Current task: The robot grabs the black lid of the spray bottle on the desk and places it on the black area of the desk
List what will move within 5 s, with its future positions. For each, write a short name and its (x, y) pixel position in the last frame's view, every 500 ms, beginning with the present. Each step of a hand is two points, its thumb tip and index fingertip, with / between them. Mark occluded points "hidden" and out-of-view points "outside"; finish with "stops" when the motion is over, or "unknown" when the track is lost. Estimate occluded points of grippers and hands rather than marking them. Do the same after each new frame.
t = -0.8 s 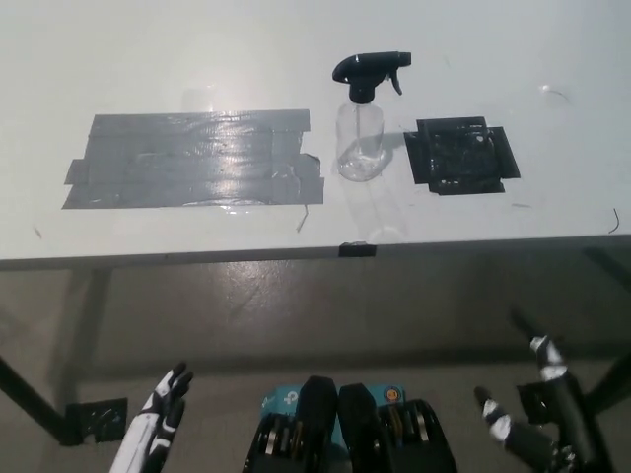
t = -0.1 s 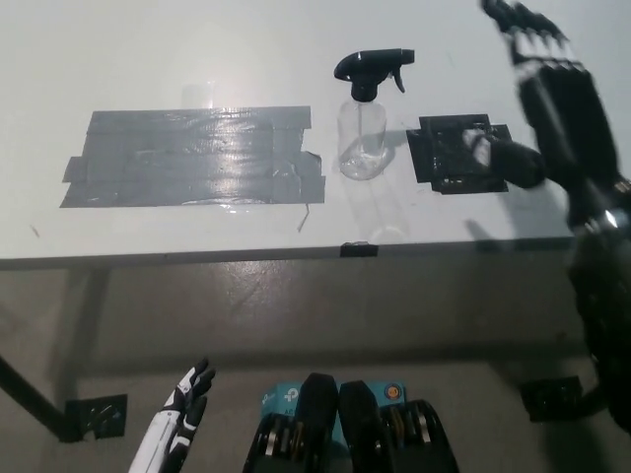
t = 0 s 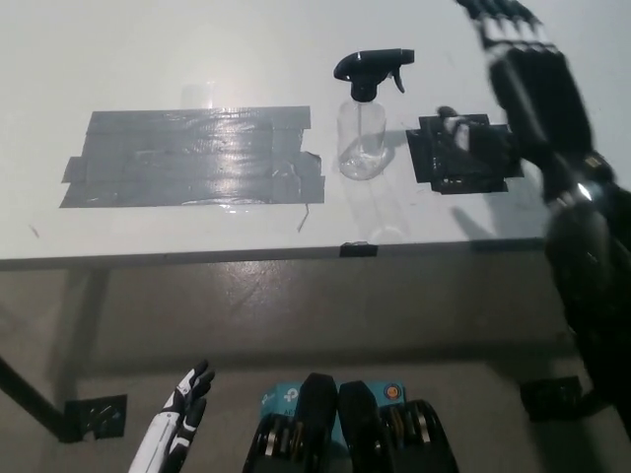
black spray lid with dip tube: (369, 76) (369, 76) (369, 76) (369, 76) (369, 76) (369, 76) (369, 76) (364, 66) (374, 34) hidden hidden
left white robot hand: (202, 399)/(205, 362) (206, 403)/(209, 366) (223, 405)/(224, 365) (234, 406)/(234, 363) (236, 403)/(235, 361) (238, 403)/(236, 360) (243, 406)/(241, 361) (248, 403)/(247, 357) (253, 401)/(251, 355) (254, 399)/(252, 351) (252, 395)/(250, 347)
right black robot hand: (441, 109)/(456, 0) (400, 93)/(390, 0) (405, 106)/(390, 9) (404, 113)/(388, 13) (394, 103)/(378, 7) (387, 92)/(370, 0) (389, 95)/(373, 0) (383, 67)/(376, 41) (392, 42)/(386, 16) outside outside

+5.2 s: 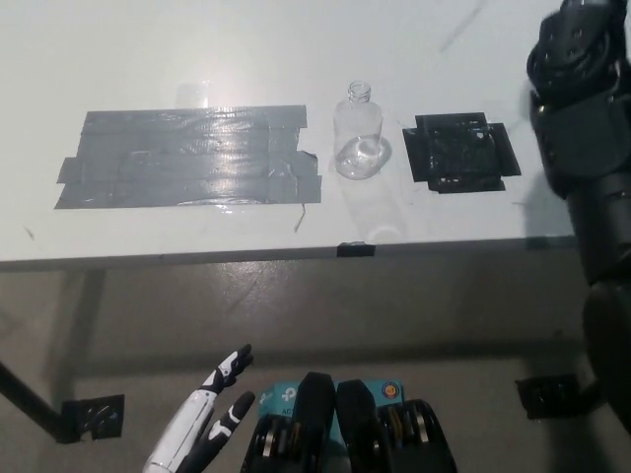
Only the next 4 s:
black spray lid with dip tube: hidden (514, 63) (504, 116) (499, 133) stops
left white robot hand: (250, 393)/(248, 346) (250, 391)/(247, 343) (248, 385)/(246, 337) (247, 376)/(245, 327) (247, 366)/(245, 317) (245, 361)/(242, 314) (226, 372)/(223, 331) (215, 383)/(211, 349) (205, 393)/(204, 360)
right black robot hand: outside (495, 69)/(521, 52) (476, 123)/(506, 86) (453, 127)/(490, 52) (442, 98)/(483, 9) (437, 214)/(488, 125) (471, 397)/(522, 305) (481, 443)/(539, 357) (476, 447)/(539, 362)

